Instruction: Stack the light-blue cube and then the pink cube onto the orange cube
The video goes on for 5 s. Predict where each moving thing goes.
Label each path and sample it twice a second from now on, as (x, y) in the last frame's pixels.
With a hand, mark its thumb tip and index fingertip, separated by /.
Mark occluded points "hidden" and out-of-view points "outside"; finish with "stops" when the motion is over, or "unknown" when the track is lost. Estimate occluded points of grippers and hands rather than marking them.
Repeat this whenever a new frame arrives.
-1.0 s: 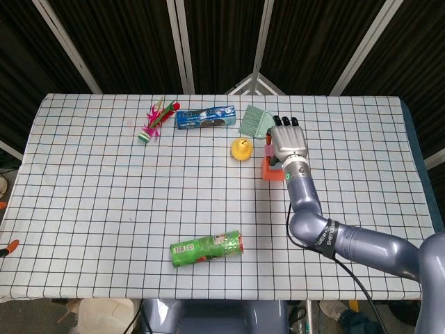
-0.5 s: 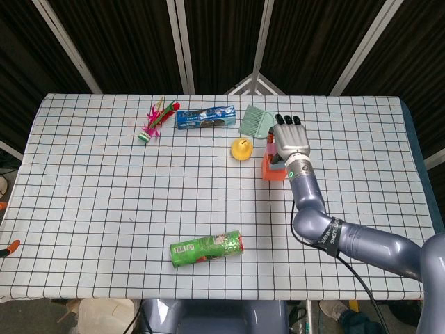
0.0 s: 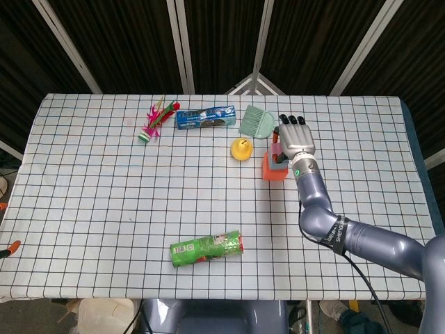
right robot hand: (277, 158)/(275, 142) (280, 158)/(277, 142) (280, 159)/(278, 143) (281, 160)/(278, 144) (280, 160)/(277, 144) (279, 159)/(277, 143) (279, 161)/(277, 145) (280, 161)/(278, 144) (280, 161)/(277, 137) (280, 163)/(275, 129) (280, 163)/(276, 129)

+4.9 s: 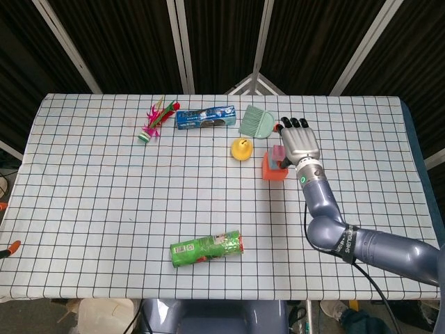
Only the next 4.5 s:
right robot hand: (280, 164)/(276, 129) (279, 162)/(275, 129) (281, 162)/(277, 129) (284, 162)/(279, 129) (285, 163)/(281, 129) (285, 162)/(281, 129) (287, 162)/(282, 129) (288, 163)/(283, 129) (293, 166)/(290, 129) (323, 187)/(324, 142)
left robot hand: (19, 242)/(6, 205) (19, 241)/(6, 205) (19, 241)/(6, 205) (19, 241)/(6, 205) (20, 242)/(8, 205) (21, 242)/(8, 205) (21, 242)/(8, 205) (21, 242)/(8, 205) (23, 242)/(11, 205) (27, 245)/(18, 207)

